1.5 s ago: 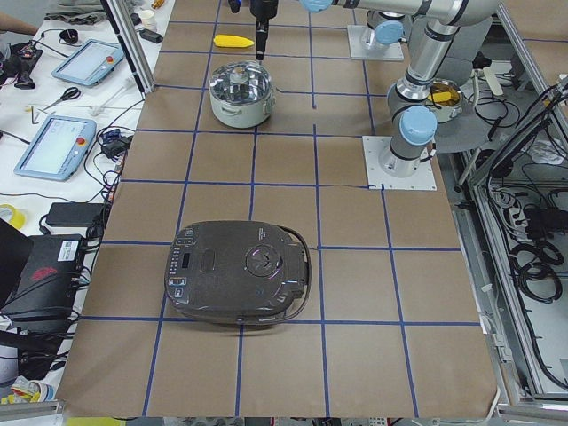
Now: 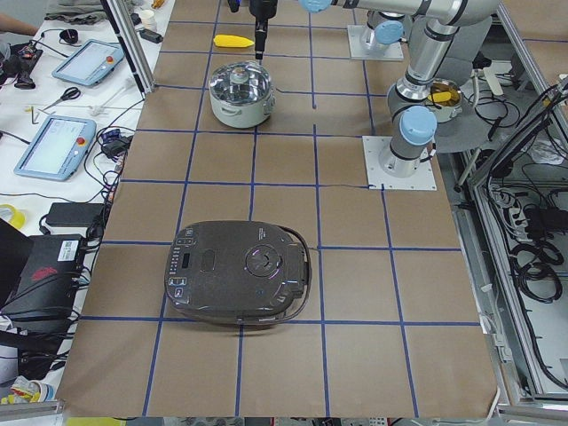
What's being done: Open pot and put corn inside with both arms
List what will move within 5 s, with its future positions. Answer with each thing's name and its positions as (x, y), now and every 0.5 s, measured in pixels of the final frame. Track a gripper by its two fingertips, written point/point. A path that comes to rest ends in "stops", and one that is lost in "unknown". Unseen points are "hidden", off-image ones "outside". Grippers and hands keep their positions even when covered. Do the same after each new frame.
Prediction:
right gripper: (259, 59)/(259, 54) (259, 60)/(259, 55) (260, 61)/(260, 55) (260, 61)/(260, 56) (253, 57)/(254, 52) (247, 53)/(247, 48) (238, 66)/(239, 58) (237, 72)/(238, 64) (236, 76)/(237, 68) stops

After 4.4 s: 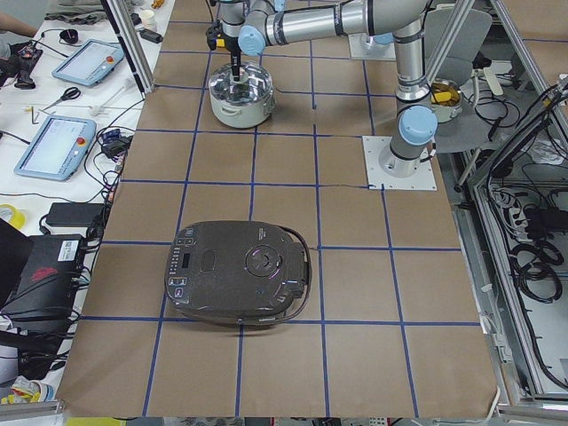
glass pot lid: (240, 81) (238, 78) (236, 76) (235, 121) (235, 152) (236, 166) (237, 180) (238, 186) stops
yellow corn cob: (233, 41) (233, 41) (233, 41) (229, 32) (228, 34) (232, 48) (236, 62) (239, 76) (240, 90) stops
right gripper: (236, 79)/(237, 72) (235, 76)/(236, 69) (234, 72)/(235, 67) (230, 119)/(232, 113) (229, 151)/(230, 144) (230, 165)/(231, 158) (231, 179)/(232, 172) (231, 185)/(232, 177) (230, 186)/(232, 176) (228, 153)/(230, 142) (232, 114)/(233, 104)
left gripper: (231, 38)/(232, 31) (230, 41)/(231, 35) (230, 44)/(231, 38) (225, 37)/(226, 30) (225, 40)/(226, 32) (229, 54)/(230, 46) (233, 68)/(233, 60) (236, 79)/(237, 69) (238, 86)/(239, 76) (236, 61)/(237, 52) (234, 40)/(235, 32)

